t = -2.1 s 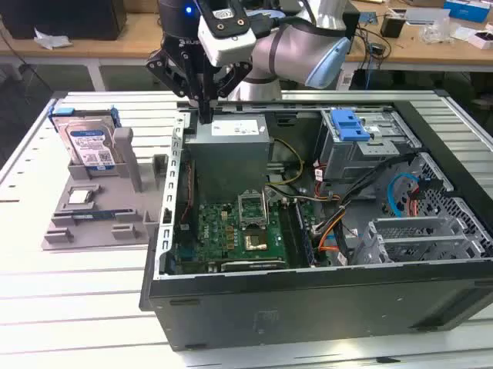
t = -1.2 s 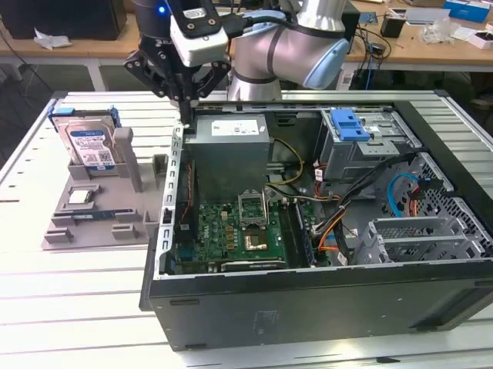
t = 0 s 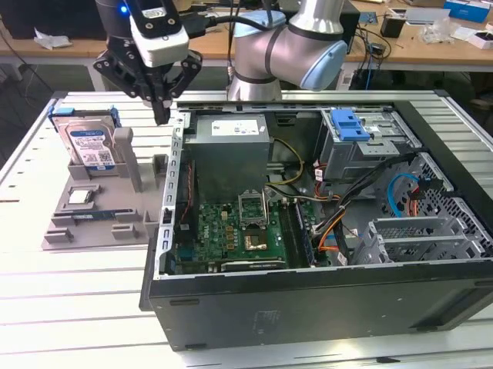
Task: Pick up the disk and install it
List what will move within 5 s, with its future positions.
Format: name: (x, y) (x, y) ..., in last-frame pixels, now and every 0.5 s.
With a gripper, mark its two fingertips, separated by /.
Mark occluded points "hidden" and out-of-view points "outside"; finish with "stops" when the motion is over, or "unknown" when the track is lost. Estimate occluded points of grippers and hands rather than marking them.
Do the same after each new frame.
robot gripper: (159, 125)/(166, 124) (152, 125)/(159, 124) (147, 125)/(154, 124) (143, 125)/(149, 124) (133, 125)/(140, 124) (123, 125)/(130, 124) (115, 125)/(122, 124) (106, 125)/(113, 124) (98, 126)/(105, 124) (89, 126)/(96, 125) (83, 126)/(90, 125)

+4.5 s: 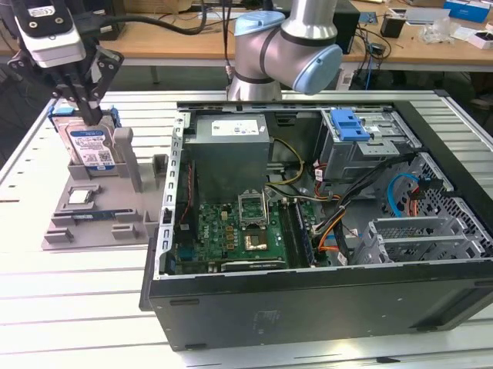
robot gripper: (89, 126)/(96, 125) (83, 126)/(90, 125) (78, 126)/(84, 125) (73, 126)/(80, 125) (68, 127)/(75, 125) (64, 127)/(71, 125) (59, 127)/(66, 125) (56, 127)/(63, 125) (52, 127)/(59, 125) (48, 127)/(55, 125) (43, 127)/(50, 125)

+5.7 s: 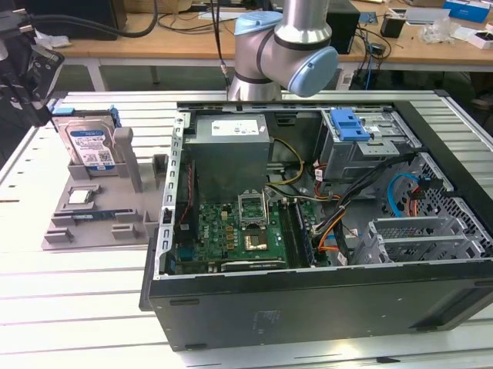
robot gripper: (38, 127)/(45, 125) (31, 127)/(38, 125) (26, 127)/(33, 125) (25, 122)/(32, 121) (25, 117)/(32, 116) stops

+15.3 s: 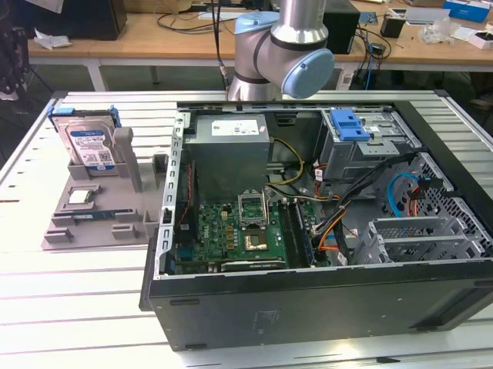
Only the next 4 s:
robot gripper: (27, 118)/(29, 113) (26, 120)/(30, 112) (24, 122)/(31, 109) (20, 126)/(35, 106) (21, 126)/(37, 104) (24, 122)/(40, 101) (30, 116)/(45, 96) (36, 109)/(50, 90) (40, 104)/(55, 85)

